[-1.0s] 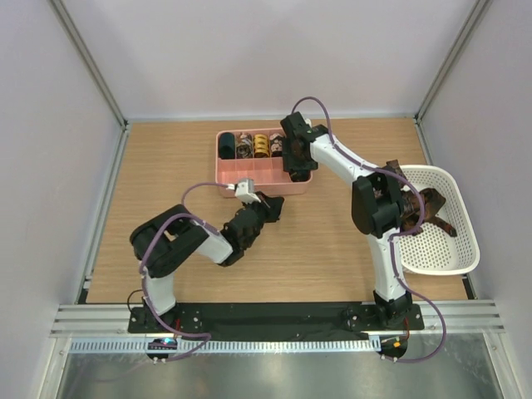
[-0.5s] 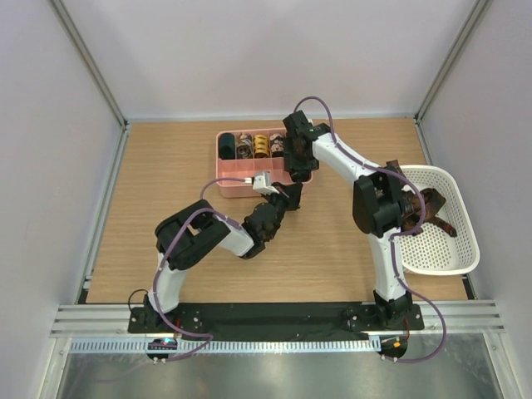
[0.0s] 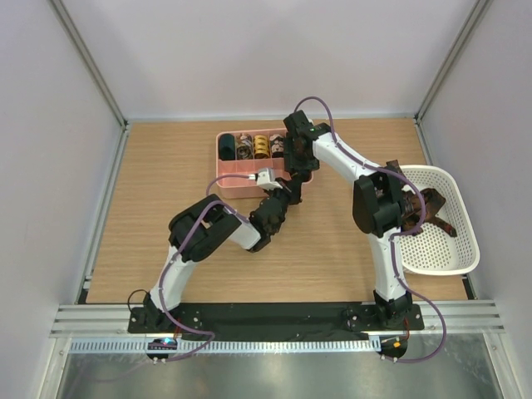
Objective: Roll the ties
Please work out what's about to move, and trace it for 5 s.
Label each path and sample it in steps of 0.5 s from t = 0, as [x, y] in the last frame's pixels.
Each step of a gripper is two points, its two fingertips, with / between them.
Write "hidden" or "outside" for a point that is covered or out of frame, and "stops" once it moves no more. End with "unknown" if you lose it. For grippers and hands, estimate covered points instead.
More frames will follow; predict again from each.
robot's left gripper: [300, 177]/[300, 177] [298, 169]/[299, 169] [301, 165]/[302, 165] [301, 163]/[301, 163] [301, 164]/[302, 164] [301, 165]/[301, 165] [297, 164]/[300, 163] [273, 147]/[288, 143] [233, 170]/[251, 167] [221, 176]/[240, 173] [214, 180]/[236, 177]
robot's right gripper: [291, 173]/[307, 172] [290, 173]/[308, 172] [289, 172]/[309, 172] [287, 171]/[308, 171] [287, 170]/[309, 170] [291, 163]/[315, 163] [307, 147]/[332, 148] [316, 158]/[330, 160] [296, 167]/[308, 167] [298, 169]/[307, 168] [291, 165]/[314, 163]

